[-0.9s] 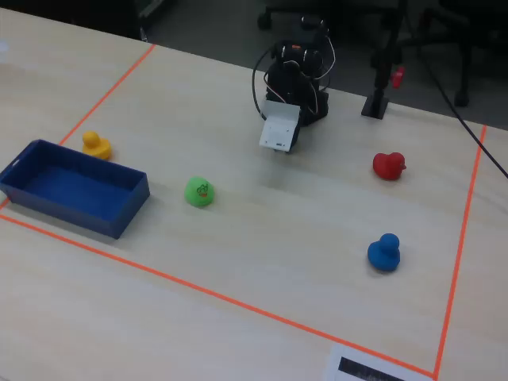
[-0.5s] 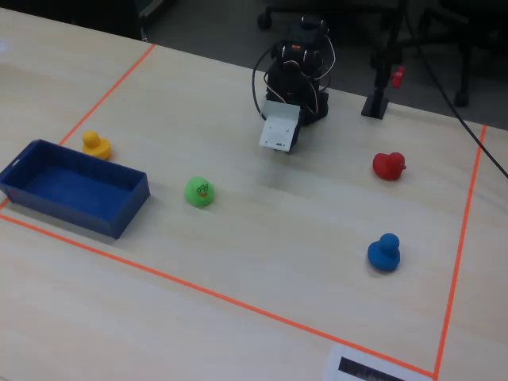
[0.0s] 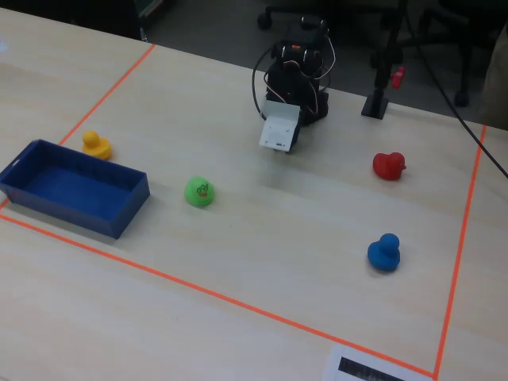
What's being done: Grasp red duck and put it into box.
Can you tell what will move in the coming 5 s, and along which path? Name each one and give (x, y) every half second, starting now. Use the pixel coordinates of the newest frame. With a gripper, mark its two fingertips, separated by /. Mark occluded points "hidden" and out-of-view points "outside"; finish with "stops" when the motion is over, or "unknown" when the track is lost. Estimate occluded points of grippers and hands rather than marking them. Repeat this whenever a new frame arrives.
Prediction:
red duck: (389, 166) (389, 166) (389, 166) (389, 166) (389, 166) (389, 166) (389, 166) (389, 166) (388, 166) (379, 165) (372, 165)
gripper: (276, 152)/(281, 153) (276, 152)/(281, 153) (277, 152)/(281, 153) (275, 152)/(278, 153) (303, 151)/(324, 152) (353, 149)/(379, 149) (371, 153)/(398, 154) (376, 156)/(402, 156) (382, 166)/(409, 166) (376, 164)/(387, 165) (371, 164)/(377, 165)

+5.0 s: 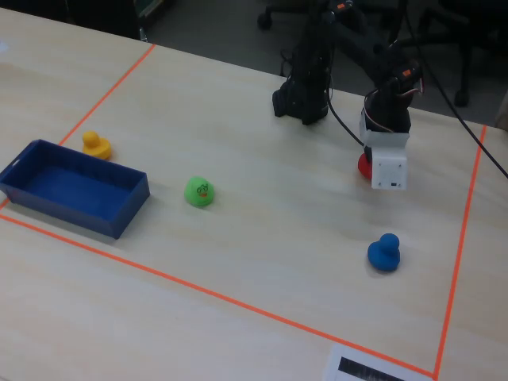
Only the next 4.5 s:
red duck: (372, 165) (286, 162) (148, 170) (89, 180) (89, 197) (82, 202) stops
gripper: (371, 164)/(377, 165) (285, 165)/(292, 166) (102, 149)/(105, 153) (85, 189)/(88, 193) (85, 185)/(90, 195) (83, 159)/(84, 160) (244, 123)/(244, 123) (275, 151)/(275, 151) stops

